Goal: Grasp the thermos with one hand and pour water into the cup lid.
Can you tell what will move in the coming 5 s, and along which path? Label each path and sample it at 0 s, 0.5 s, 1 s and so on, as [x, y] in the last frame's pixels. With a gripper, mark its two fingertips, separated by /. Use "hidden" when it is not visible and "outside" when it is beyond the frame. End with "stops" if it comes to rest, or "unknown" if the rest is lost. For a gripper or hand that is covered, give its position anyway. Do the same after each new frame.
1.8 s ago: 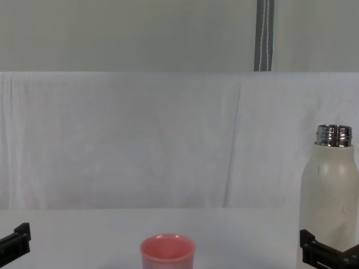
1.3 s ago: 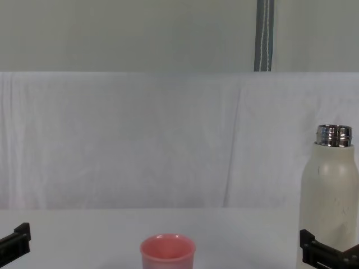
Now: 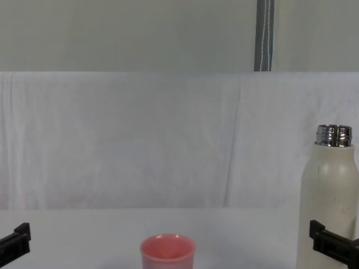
cream thermos bottle: [329, 214] [329, 214] [329, 214] [329, 214] [329, 213] [330, 213] [330, 210] [326, 181] [317, 167] [307, 160] [295, 161]
robot's right gripper: [312, 220]/outside [315, 220]/outside [310, 217]/outside [301, 213]/[349, 211] [297, 211]/[344, 208] [297, 211]/[344, 209] [299, 211]/[343, 208] [294, 182]/[338, 172] [289, 149]/[333, 135] [285, 155]/[327, 133] [262, 180]/[294, 139]

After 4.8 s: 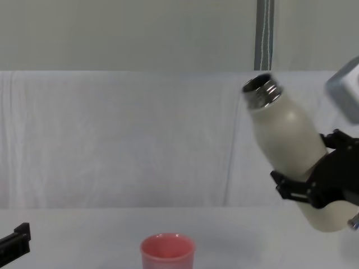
cream thermos bottle: [300, 156] [283, 172] [267, 189] [254, 200] [250, 205] [249, 206] [249, 202] [251, 199] [252, 196] [253, 194] [253, 193]
robot's right gripper: [271, 172]/[307, 137] [246, 194]/[269, 147] [241, 213]/[257, 165] [236, 219]/[248, 171] [236, 227]/[244, 178] [239, 227]/[245, 178] [239, 224]/[243, 175] [241, 219]/[245, 170] [243, 216]/[247, 168] stops

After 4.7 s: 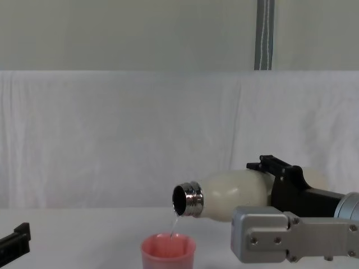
cream thermos bottle: [254, 193] [252, 192] [250, 194] [255, 188] [265, 164] [288, 148] [308, 148] [330, 165] [339, 180] [343, 197] [342, 206]
robot's right gripper: [244, 214]/[248, 166] [243, 214]/[247, 165] [241, 215]/[244, 166] [242, 208]/[252, 159] [244, 182]/[271, 141] [260, 154]/[299, 132] [276, 152]/[317, 139] [301, 165]/[343, 158] [308, 178]/[351, 173] [312, 195]/[354, 191] [311, 203]/[353, 199]

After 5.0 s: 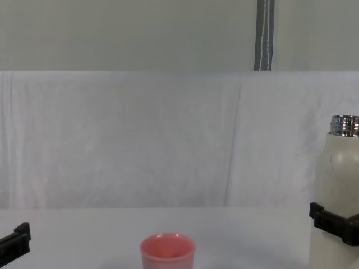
cream thermos bottle: [342, 206] [341, 208] [341, 210] [340, 212] stops
robot's right gripper: [311, 203]/[353, 199] [309, 207]/[351, 204] [309, 209]/[350, 205] [309, 210]/[351, 206] [308, 210]/[352, 206] [307, 208]/[351, 203] [309, 204]/[353, 200] [316, 204]/outside [323, 206]/outside [334, 214]/outside [324, 228]/outside

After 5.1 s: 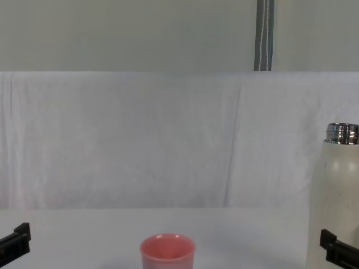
robot's right gripper: [321, 230]/outside [308, 239]/[358, 232] stops

